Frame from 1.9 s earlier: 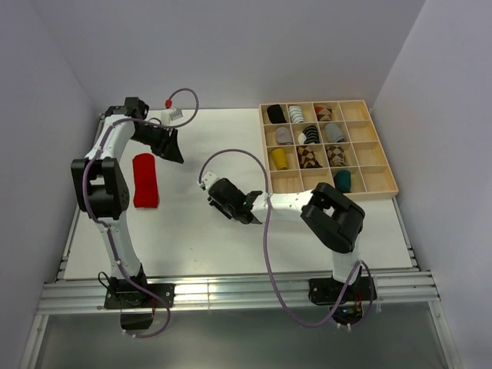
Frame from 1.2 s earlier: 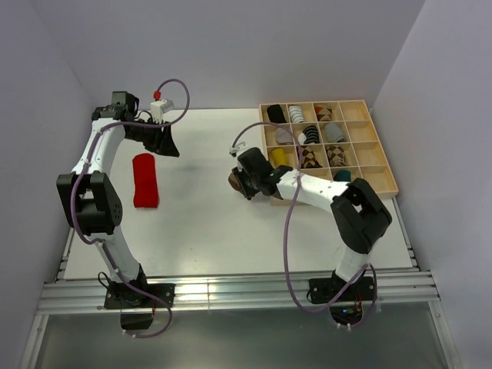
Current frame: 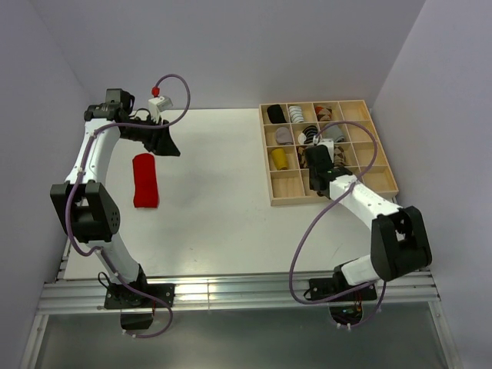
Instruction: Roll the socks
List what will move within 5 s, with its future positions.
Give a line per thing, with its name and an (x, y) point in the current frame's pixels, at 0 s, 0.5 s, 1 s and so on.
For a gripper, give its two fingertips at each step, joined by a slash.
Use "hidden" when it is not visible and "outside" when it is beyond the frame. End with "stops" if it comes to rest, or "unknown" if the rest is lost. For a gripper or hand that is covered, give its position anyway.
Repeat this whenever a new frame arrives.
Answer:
red sock: (145, 181) (145, 181) (145, 181) (145, 181) (145, 181) (145, 181) (160, 182) (185, 184) (201, 189) stops
robot's left gripper: (175, 149)/(180, 153) (175, 149)/(180, 153) (174, 149)/(179, 154) (169, 151)/(176, 156) (148, 157)/(157, 162) (141, 178)/(150, 180) (152, 184)/(160, 186) (182, 184)/(190, 185) (199, 190)/(206, 191) (180, 172)/(188, 180) (176, 191)/(181, 207)
robot's right gripper: (320, 183)/(326, 183) (314, 189)/(320, 189) (312, 189)/(318, 189) (309, 189)/(323, 189) (311, 174)/(328, 177) (306, 167)/(324, 169) (302, 165)/(319, 168) (291, 170)/(308, 171) (282, 172)/(299, 172) stops

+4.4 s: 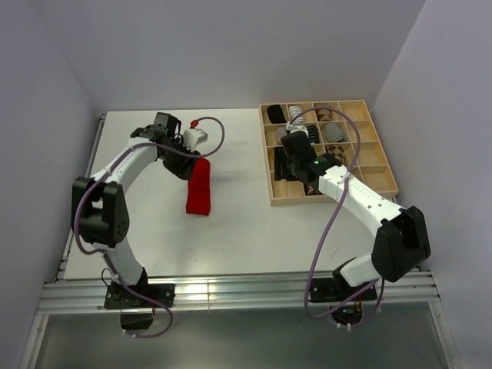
red sock: (199, 187) (199, 187) (199, 187) (199, 185) (199, 182) (200, 181) (201, 191) (200, 198) (198, 203) stops
robot's left gripper: (182, 171)/(191, 178) (175, 192)/(181, 208) (190, 191)/(194, 211) (197, 198)/(198, 215) (197, 196)/(199, 211) (199, 200)/(199, 202) (202, 212)/(202, 213) (199, 225)/(199, 226) (196, 233)/(196, 233) stops
robot's right gripper: (278, 174)/(296, 173) (279, 174)/(297, 173) (281, 177)/(298, 177) (282, 178)/(299, 178) (282, 179)/(298, 179) (282, 182)/(298, 182) (270, 187)/(285, 183) (230, 224)/(241, 213) (207, 240)/(215, 225) (202, 241)/(208, 227) (198, 237)/(203, 224)

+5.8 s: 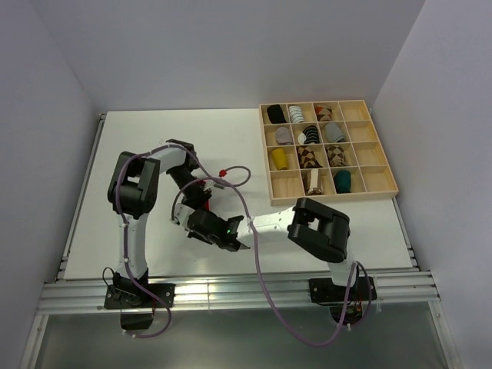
red sock: (199, 206) (200, 206) (199, 205) (200, 199) (201, 196) (201, 196) (204, 195) (206, 194) (204, 198) (200, 206) (198, 212)
robot's left gripper: (200, 222)/(200, 225) (198, 197)/(199, 199) (173, 173)/(176, 176) (169, 185)/(172, 193) (190, 213)/(190, 225) (196, 212)/(196, 223) (199, 207)/(199, 218) (201, 211)/(201, 211) (200, 218)/(200, 218) (197, 223)/(197, 223) (196, 231)/(196, 231)
robot's right gripper: (202, 229)/(203, 228) (207, 232)/(207, 231) (202, 221)/(202, 220) (204, 218)/(205, 218) (205, 216)/(205, 216) (205, 215)/(206, 215) (207, 214)/(207, 214) (207, 212)/(208, 212) (223, 194)/(229, 194) (239, 199)/(246, 198) (204, 227)/(210, 219)

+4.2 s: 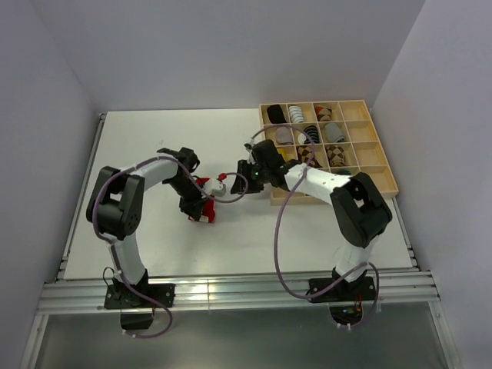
red sock: (202, 201) (199, 208) (197, 212) (197, 213) (197, 213) (197, 214) (200, 213) (204, 214) (206, 215) (204, 215) (200, 213)
robot's left gripper: (199, 219)/(199, 219) (196, 227)/(196, 227) (196, 231)/(196, 231) (196, 231)/(196, 231) (196, 232)/(196, 232) (195, 234)/(195, 234) (197, 217)/(198, 219) (196, 207)/(196, 208) (199, 208)/(200, 209) (200, 206)/(201, 207) (198, 182)/(202, 187)
robot's right gripper: (231, 192)/(237, 192) (224, 211)/(231, 207) (198, 229)/(204, 220) (199, 235)/(203, 227) (197, 234)/(202, 224) (197, 233)/(199, 229) (198, 231)/(199, 230) (204, 232)/(204, 232) (205, 236)/(205, 236) (204, 234)/(204, 234) (201, 230)/(201, 230)

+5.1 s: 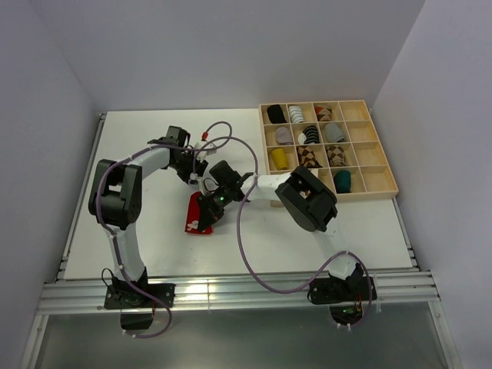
red sock: (200, 213) (204, 205) (207, 199) (207, 199) (208, 198) (211, 198) (214, 197) (210, 201) (207, 205) (205, 212) (204, 214)
robot's left gripper: (197, 180)/(202, 185) (168, 156)/(174, 162) (189, 212)/(191, 227) (196, 207)/(198, 222) (202, 206)/(202, 220) (205, 209)/(205, 212) (209, 211)/(209, 214) (205, 210)/(205, 212) (203, 215)/(203, 217) (199, 225)/(199, 226) (198, 226)/(198, 227)
robot's right gripper: (200, 230)/(200, 230) (204, 222)/(205, 222) (205, 213)/(205, 213) (207, 212)/(207, 212) (208, 213)/(208, 213) (209, 213)/(210, 214) (221, 205)/(226, 206) (252, 181)/(257, 182) (225, 211)/(231, 205) (201, 230)/(206, 219) (204, 233)/(208, 223)

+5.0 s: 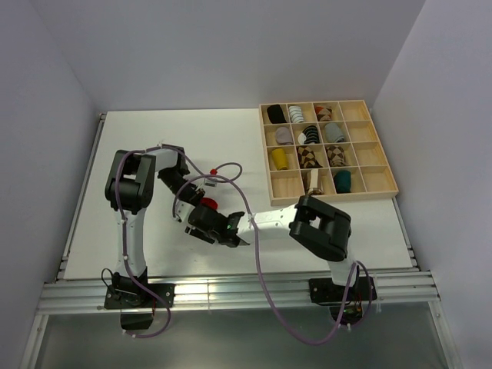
robot's left gripper: (198, 226)/(198, 227) (199, 215)/(199, 217) (191, 185)/(193, 188) (180, 169)/(184, 176) (192, 203)/(194, 216) (203, 215)/(203, 229) (206, 220)/(206, 221) (209, 215)/(209, 215) (209, 218)/(209, 218) (209, 228)/(209, 228) (207, 232)/(207, 232)
robot's right gripper: (204, 232)/(208, 223) (206, 225)/(206, 224) (207, 229)/(208, 228) (205, 225)/(206, 224) (209, 224)/(209, 224) (209, 225)/(210, 225) (210, 224)/(211, 224) (223, 211)/(228, 209) (244, 201)/(250, 199) (216, 228)/(222, 221) (206, 236)/(211, 227)

